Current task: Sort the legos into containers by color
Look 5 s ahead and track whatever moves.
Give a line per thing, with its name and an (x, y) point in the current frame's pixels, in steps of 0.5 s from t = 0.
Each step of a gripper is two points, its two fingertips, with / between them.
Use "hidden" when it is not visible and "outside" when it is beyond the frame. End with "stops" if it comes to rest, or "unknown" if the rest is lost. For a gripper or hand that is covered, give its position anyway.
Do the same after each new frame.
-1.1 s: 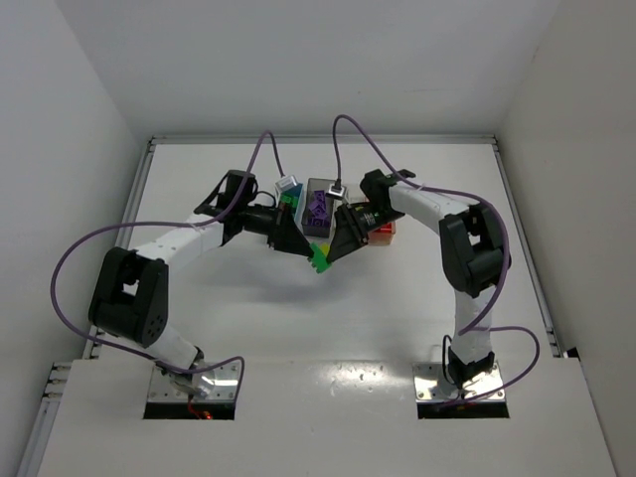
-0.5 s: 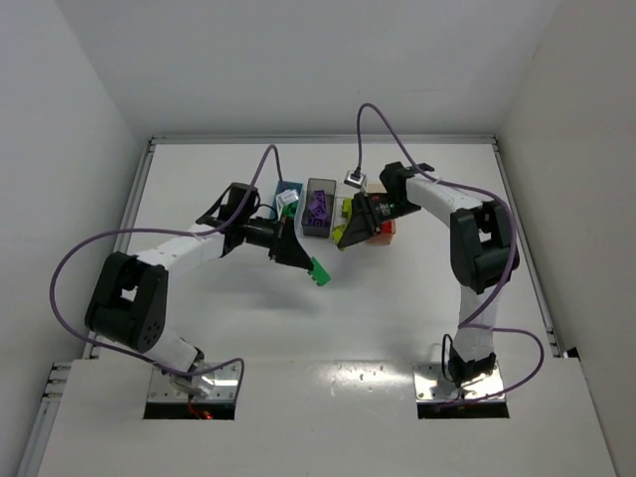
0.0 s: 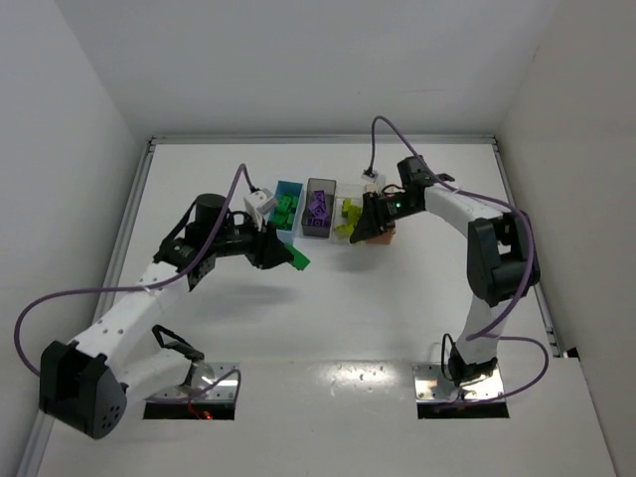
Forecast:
lime lego brick: (354, 237) (348, 197) hidden hidden hidden hidden hidden hidden (349, 207) stops
green lego brick: (302, 261) (288, 254) (290, 258) (302, 272) (306, 272) (302, 271) (305, 259) (302, 225) (279, 207) hidden (282, 206)
flat green lego plate: (296, 261) (282, 254) (284, 258) (296, 271) (300, 270) (297, 269) (293, 271) (279, 267) (259, 249) (256, 249) (254, 245)
green lego brick: (292, 253) (279, 247) (281, 251) (292, 261) (297, 260) (294, 259) (291, 261) (275, 256) (254, 241) (252, 240) (249, 236)
robot's left gripper: (288, 249)/(295, 256) (272, 242)/(281, 249) (273, 243)/(281, 250) (292, 258)/(296, 265) (295, 256)/(298, 263) (293, 255)/(295, 261) (290, 258)/(293, 265) (270, 250)/(276, 257) (248, 236)/(257, 242) (248, 238)/(256, 243) (243, 234)/(251, 237)
robot's right gripper: (350, 240)/(355, 240) (345, 205)/(352, 205) (336, 218)/(355, 215) (323, 236)/(325, 230) (311, 267)/(309, 260) (305, 276)/(303, 272) (307, 271)/(306, 268) (304, 231)/(306, 228) (282, 216)/(288, 213) (277, 222)/(290, 213) (288, 221)/(296, 208)

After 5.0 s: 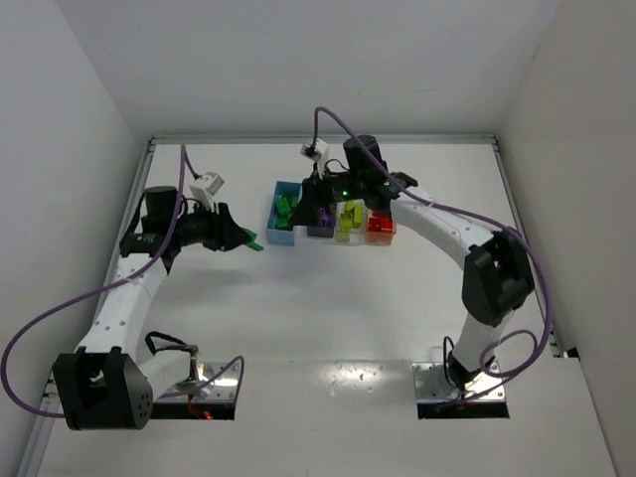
flat green lego plate: (253, 245) (263, 232) (266, 232) (264, 233) (264, 241) (267, 246) (268, 259) (280, 261) (301, 248) (297, 229) (281, 212)
green lego brick: (248, 236) (256, 223) (258, 223) (258, 224) (259, 231) (260, 235) hidden hidden (283, 201) stops
robot's left gripper: (243, 234)/(251, 237) (251, 223)/(257, 223) (253, 222)/(259, 221) (255, 223)/(260, 222) (256, 231)/(261, 229) (258, 232)/(263, 230) (258, 223)/(262, 221) (257, 204)/(265, 204) (271, 199)/(280, 200) (275, 203)/(291, 206) (226, 182)/(247, 185)
robot's right gripper: (288, 221)/(296, 208) (280, 245)/(289, 228) (274, 240)/(285, 222) (268, 242)/(270, 237) (269, 249)/(270, 245) (273, 253)/(274, 249) (280, 272)/(280, 268) (287, 273)/(288, 269) (313, 256)/(315, 253) (316, 250)/(318, 246) (286, 217)/(289, 214)

